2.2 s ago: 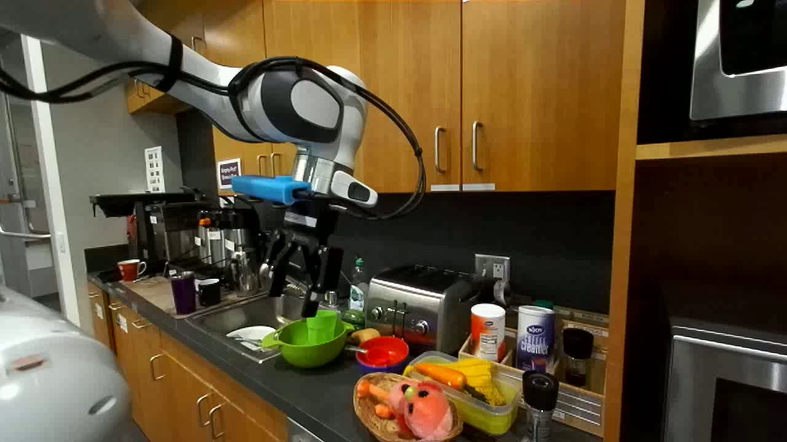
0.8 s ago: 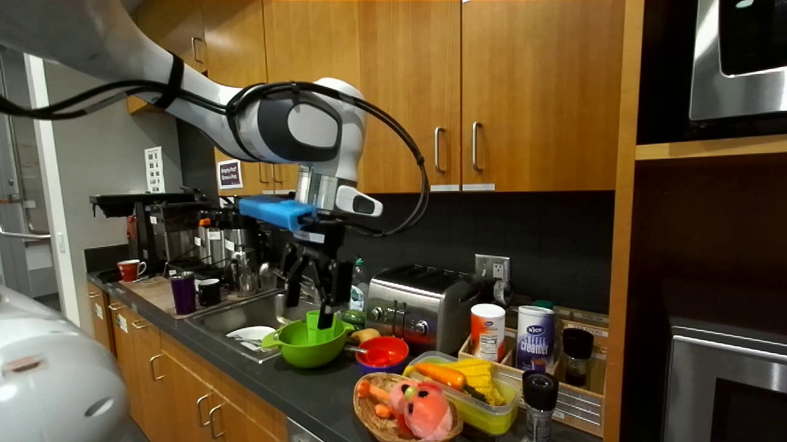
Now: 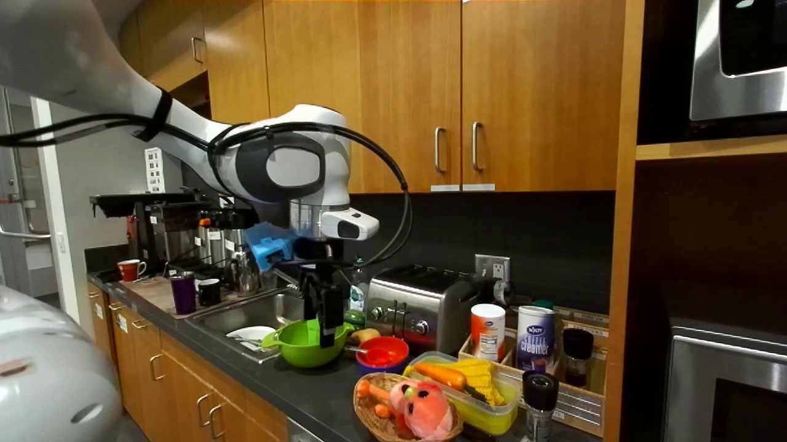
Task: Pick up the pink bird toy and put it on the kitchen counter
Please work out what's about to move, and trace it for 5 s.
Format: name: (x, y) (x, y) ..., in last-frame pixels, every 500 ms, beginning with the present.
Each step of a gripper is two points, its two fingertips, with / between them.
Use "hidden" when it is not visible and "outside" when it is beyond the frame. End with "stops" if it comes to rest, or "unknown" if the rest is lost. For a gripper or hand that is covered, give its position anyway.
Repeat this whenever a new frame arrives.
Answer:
gripper: (329, 345)/(313, 320) (322, 348)/(306, 324) (320, 338)/(312, 309) (332, 327)/(339, 297) (329, 345)/(350, 317) (322, 352)/(346, 326) (327, 349)/(357, 325) (329, 352)/(367, 331) (333, 360)/(372, 341) (334, 359)/(374, 341) (351, 362)/(394, 349)

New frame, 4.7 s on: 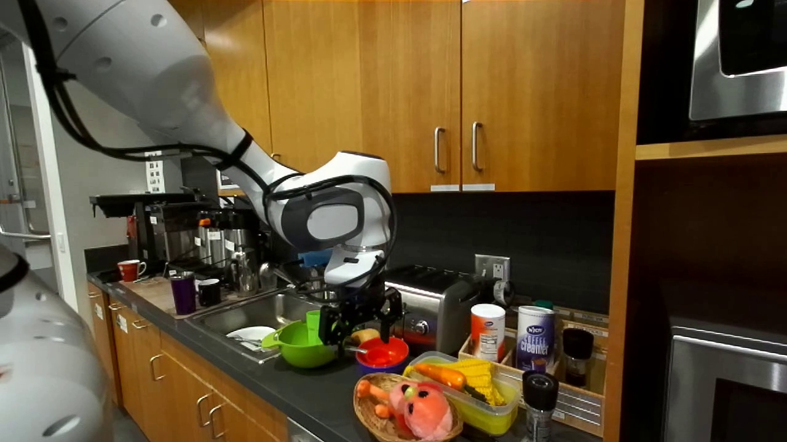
gripper: (342, 358)/(384, 342) (358, 373)/(402, 362) (373, 388)/(416, 380) (382, 396)/(424, 388) (384, 401)/(427, 394) (383, 399)/(424, 390) (381, 393)/(419, 383) (385, 398)/(424, 388) (392, 401)/(430, 388) (391, 409)/(428, 397) (402, 409)/(420, 403)

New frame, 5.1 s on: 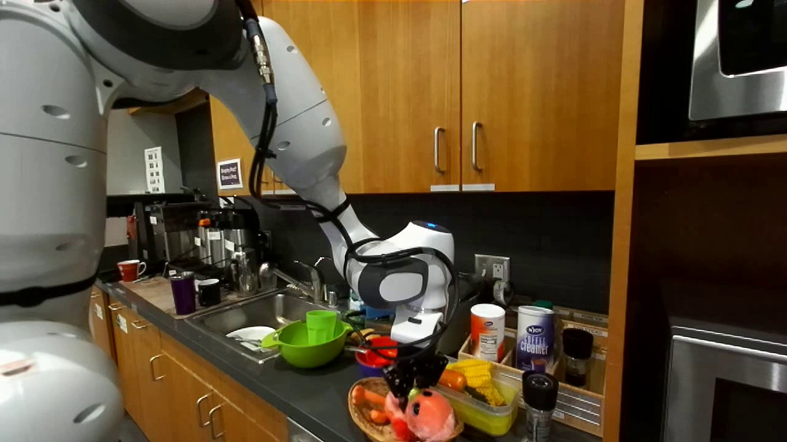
pink plush bird toy: (412, 413) (413, 409) (412, 385) (418, 352) (429, 339) (427, 364) (425, 389) (426, 402) (429, 401) (420, 392) (385, 369)
gripper: (405, 409)/(418, 404) (410, 404)/(417, 401) (409, 379)/(416, 376) (413, 343)/(420, 340) (424, 327)/(431, 324) (413, 329)/(421, 327) (411, 364)/(420, 362) (420, 388)/(431, 387) (431, 388)/(441, 387) (412, 362)/(421, 361) (378, 349)/(385, 347)

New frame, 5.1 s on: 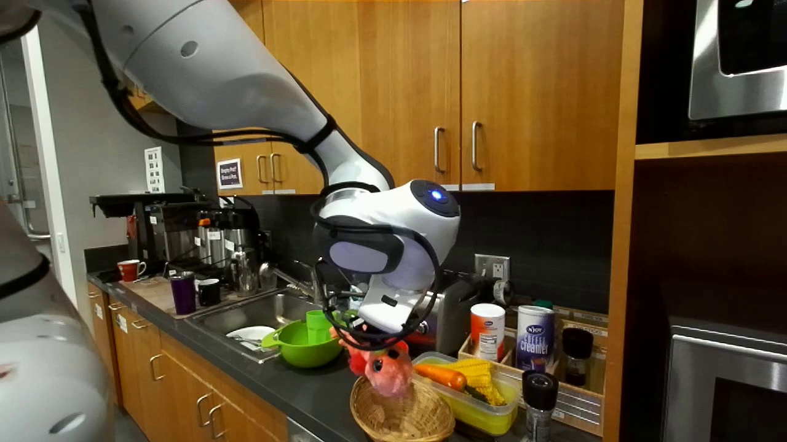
pink plush bird toy: (376, 362) (345, 357) (324, 354) (310, 357) (298, 355) (300, 363) (302, 371) (304, 378) (302, 389) (289, 409) hidden
gripper: (370, 348)/(377, 346) (342, 346)/(349, 344) (323, 346)/(329, 344) (310, 350)/(316, 348) (298, 350)/(303, 347) (295, 358)/(300, 356) (300, 367)/(305, 365) (310, 369)/(315, 367) (311, 370)/(324, 364) (310, 367)/(334, 356) (311, 360)/(336, 349)

